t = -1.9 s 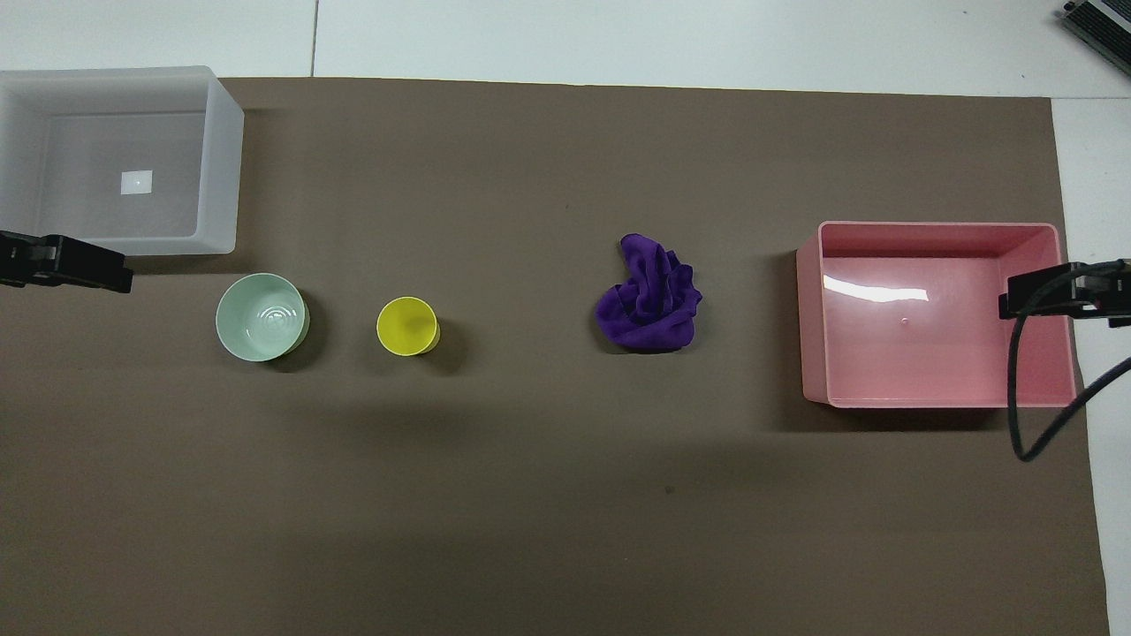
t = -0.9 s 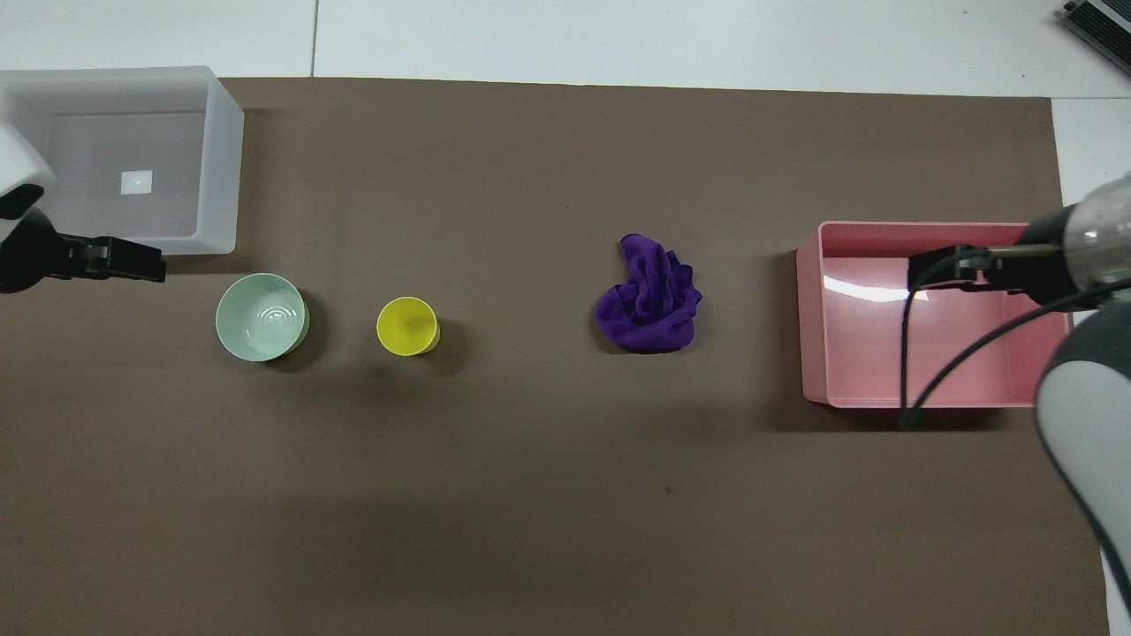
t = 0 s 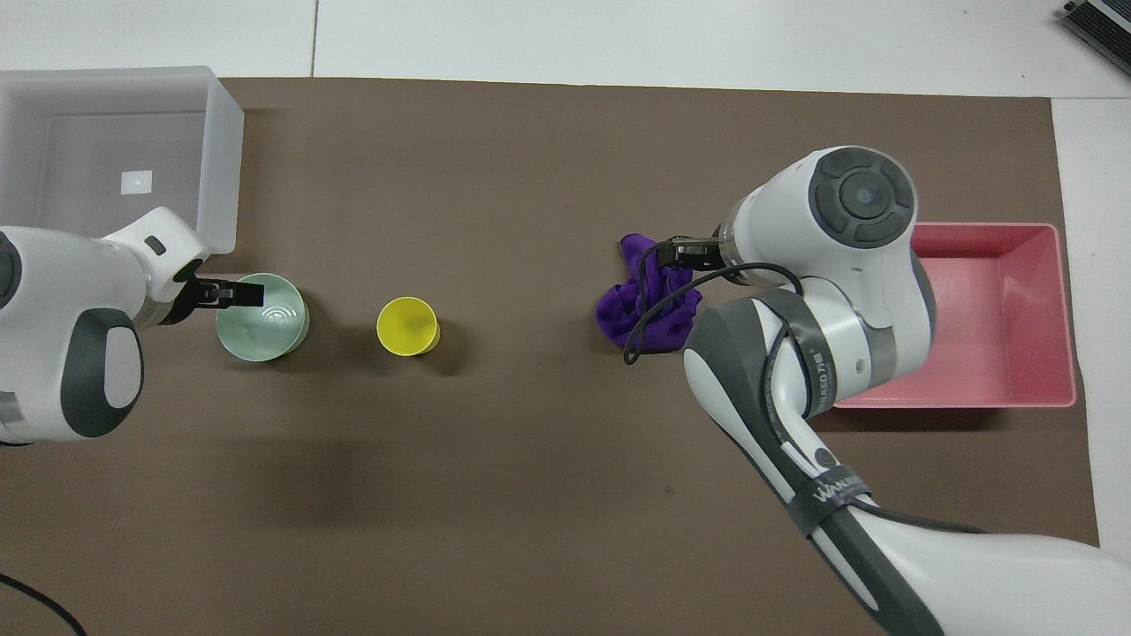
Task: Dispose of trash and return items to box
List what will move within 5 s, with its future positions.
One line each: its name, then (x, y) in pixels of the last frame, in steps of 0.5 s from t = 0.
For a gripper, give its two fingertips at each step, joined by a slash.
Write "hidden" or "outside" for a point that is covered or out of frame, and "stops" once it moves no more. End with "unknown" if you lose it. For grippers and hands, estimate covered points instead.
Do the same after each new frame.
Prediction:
pale green bowl: (262, 316) (267, 316) (258, 288) (198, 226) (139, 152) (127, 130) (134, 153) (139, 167) stops
crumpled purple cloth: (650, 297) (650, 297) (650, 297) (669, 283) (733, 251) (850, 234) (945, 277) (935, 312) (904, 323) stops
robot's left gripper: (256, 292)/(190, 291) (265, 306)/(230, 306) (231, 293)/(229, 293) (154, 222)/(151, 222) (98, 143)/(95, 143) (92, 138)/(89, 139) (102, 164)/(99, 164) (118, 157)/(81, 159) (131, 145)/(55, 138) (260, 225)/(185, 218) (359, 287)/(291, 279)
robot's right gripper: (749, 264)/(679, 261) (693, 284)/(631, 285) (677, 301)/(637, 302) (671, 292)/(664, 291) (738, 257)/(730, 255) (865, 239)/(856, 238) (984, 281)/(975, 281) (943, 326)/(935, 325) (928, 324)/(919, 323) (954, 318)/(899, 313) (952, 302)/(878, 299)

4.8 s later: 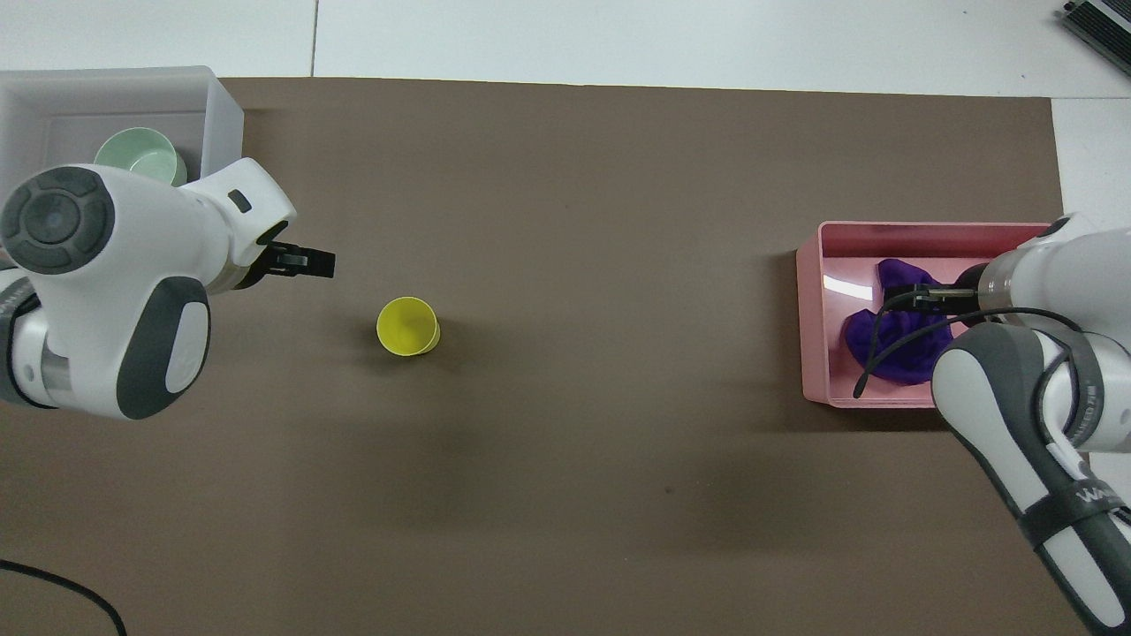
yellow cup: (408, 327) (408, 327) (408, 327) (375, 295) (256, 199) (142, 152) (111, 142) (116, 152) (133, 161) stops
robot's left gripper: (320, 262)/(249, 254) (391, 309)/(329, 302) (401, 328)/(380, 326) (370, 303)/(368, 303) (225, 195)/(222, 195) (101, 153)/(98, 154) (90, 148)/(87, 148) (89, 158)/(87, 158) (110, 165)/(105, 167) (112, 144)/(53, 153) (163, 189)/(87, 184)
robot's right gripper: (959, 306)/(889, 302) (991, 299)/(909, 296) (1083, 301)/(986, 295) (1113, 321)/(1011, 313) stops

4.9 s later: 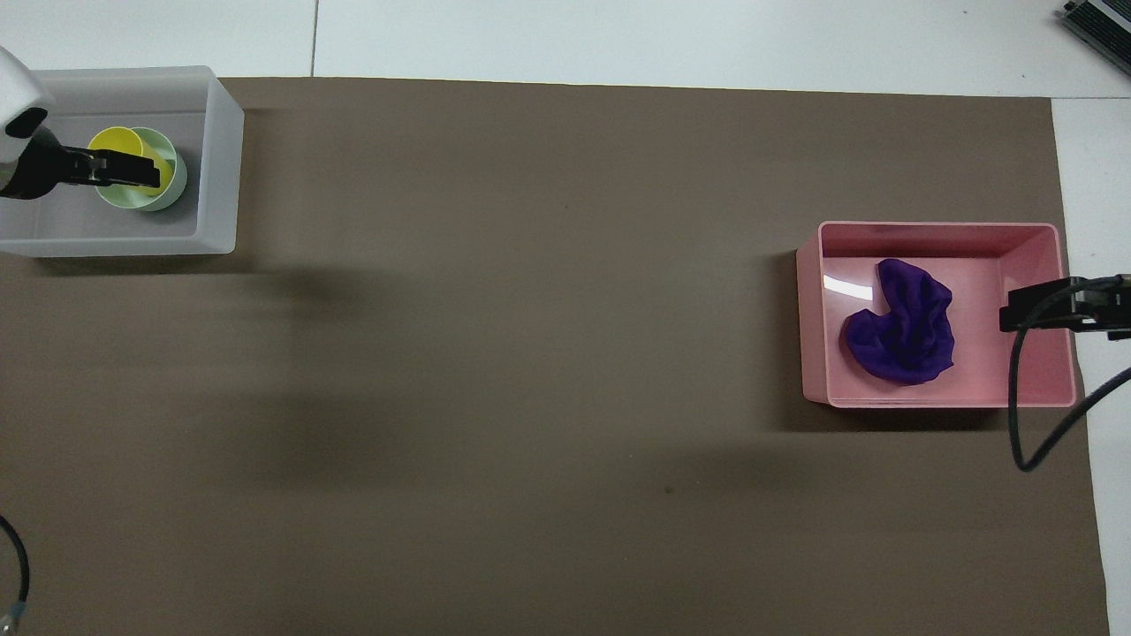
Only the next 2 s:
robot's left gripper: (152, 175)/(77, 174) (208, 252)/(124, 238) (195, 289)/(101, 274) (150, 273)/(49, 260) (141, 271)/(40, 259)

